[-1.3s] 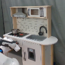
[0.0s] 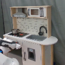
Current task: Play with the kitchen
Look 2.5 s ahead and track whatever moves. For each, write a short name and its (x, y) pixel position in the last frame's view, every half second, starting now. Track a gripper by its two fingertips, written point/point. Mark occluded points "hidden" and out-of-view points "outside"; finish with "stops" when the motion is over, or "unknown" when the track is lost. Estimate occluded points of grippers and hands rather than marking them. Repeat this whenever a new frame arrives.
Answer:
gripper: (18, 42)/(18, 42) (18, 42)/(18, 42) (18, 42)/(18, 42) (16, 42)/(20, 43) (12, 41)/(17, 42) (11, 40)/(15, 42)

